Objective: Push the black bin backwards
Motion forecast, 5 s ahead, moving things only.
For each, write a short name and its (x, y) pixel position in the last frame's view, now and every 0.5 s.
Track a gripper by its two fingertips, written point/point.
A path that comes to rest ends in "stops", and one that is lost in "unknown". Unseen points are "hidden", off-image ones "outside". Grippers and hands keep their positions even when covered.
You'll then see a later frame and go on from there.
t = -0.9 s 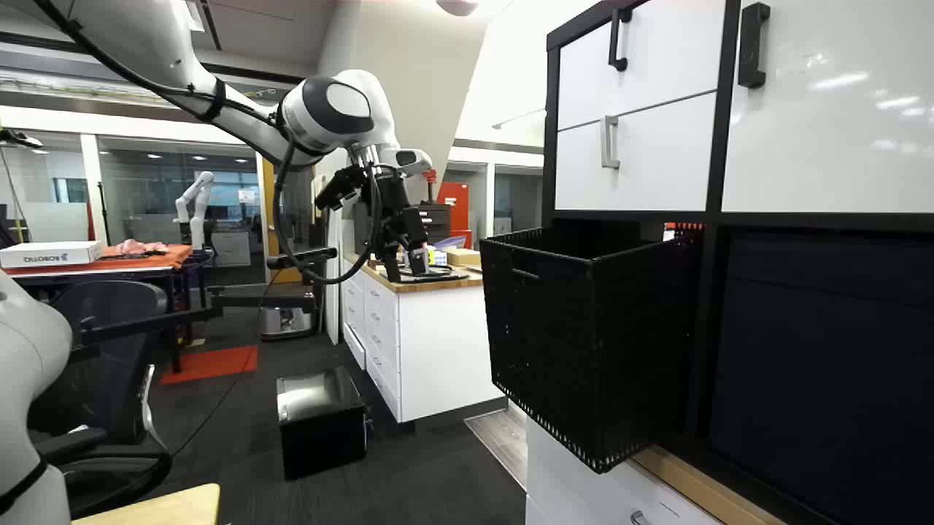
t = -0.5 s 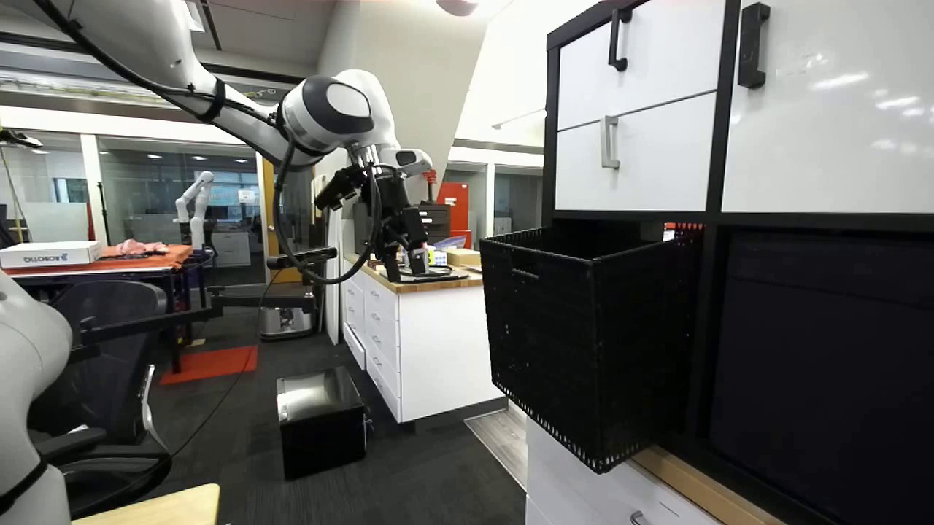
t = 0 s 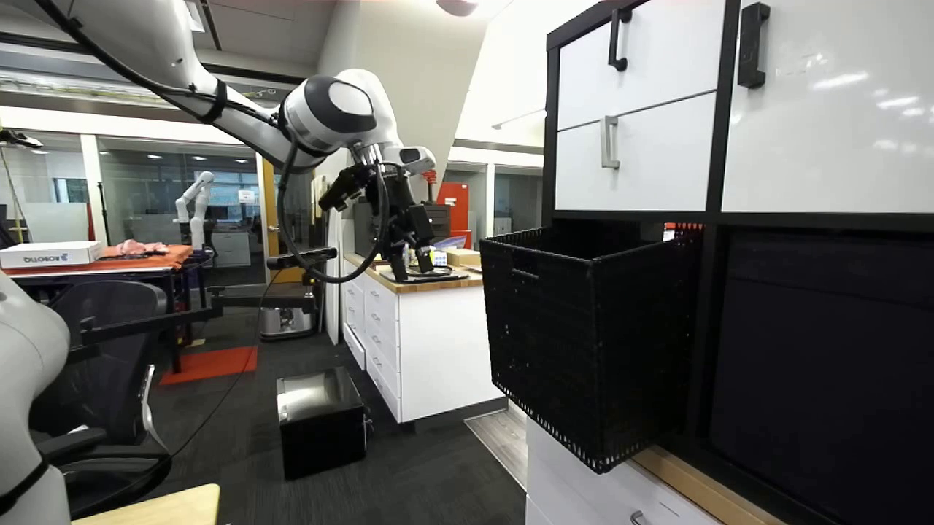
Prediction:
black woven bin: (593, 335) (593, 335) (593, 335) (593, 335) (599, 330) (619, 326) (634, 325) (642, 324) stops
robot gripper: (401, 280)/(428, 273) (437, 284)/(461, 277) (472, 288)/(495, 281) (496, 301)/(517, 299) (513, 301)/(535, 303) (544, 292)/(566, 295) (568, 288)/(590, 292) (572, 285)/(594, 290) (535, 282)/(557, 287) (498, 279)/(520, 284) (476, 277)/(498, 283)

